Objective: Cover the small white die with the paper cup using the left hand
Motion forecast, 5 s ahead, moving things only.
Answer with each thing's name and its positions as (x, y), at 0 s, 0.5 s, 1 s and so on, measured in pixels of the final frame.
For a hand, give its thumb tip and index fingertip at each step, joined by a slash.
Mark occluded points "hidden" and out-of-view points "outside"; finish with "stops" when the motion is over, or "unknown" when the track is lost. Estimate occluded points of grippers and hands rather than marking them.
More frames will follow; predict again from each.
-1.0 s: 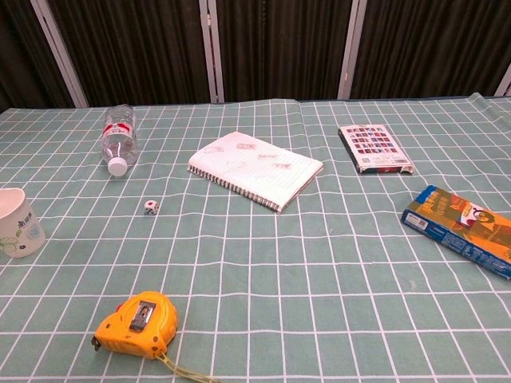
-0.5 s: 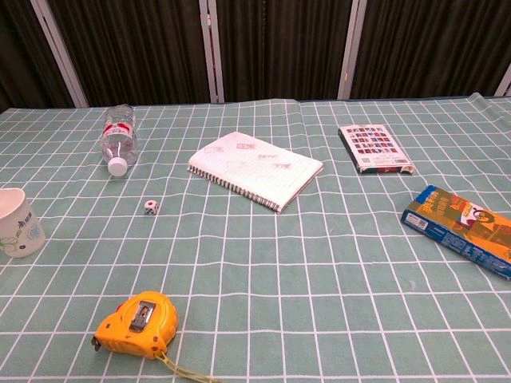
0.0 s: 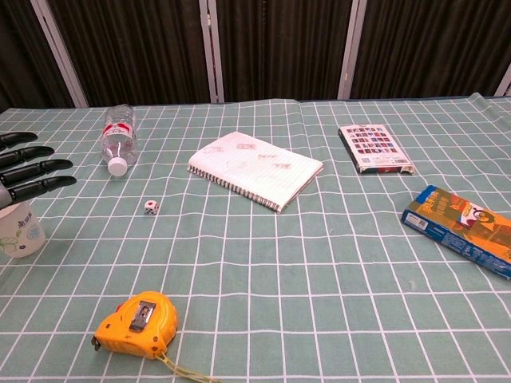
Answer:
floral paper cup: (14, 223) (14, 223) (14, 221) (39, 200) (69, 213) (73, 207) (71, 210) (69, 213) (63, 206) (82, 171) (120, 138)
left robot hand: (0, 227)/(76, 180) (0, 239)/(68, 199) (0, 231)/(18, 207) (29, 216)/(41, 177) (58, 225)/(81, 178) (51, 218)/(95, 163) (61, 224)/(111, 170) (71, 236)/(112, 191) (75, 227)/(101, 190) (98, 177)/(104, 142) (121, 127)/(113, 101)

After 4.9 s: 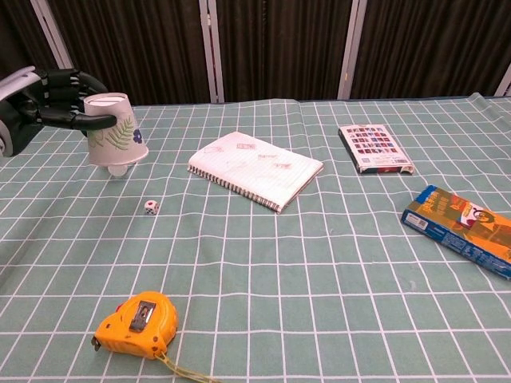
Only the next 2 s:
floral paper cup: (115, 132) (140, 162) (152, 182) (153, 190) (152, 191)
left robot hand: (116, 120)/(108, 94) (142, 153)/(135, 128) (151, 175)/(150, 148) (137, 158)/(126, 104) (32, 169)/(24, 111)

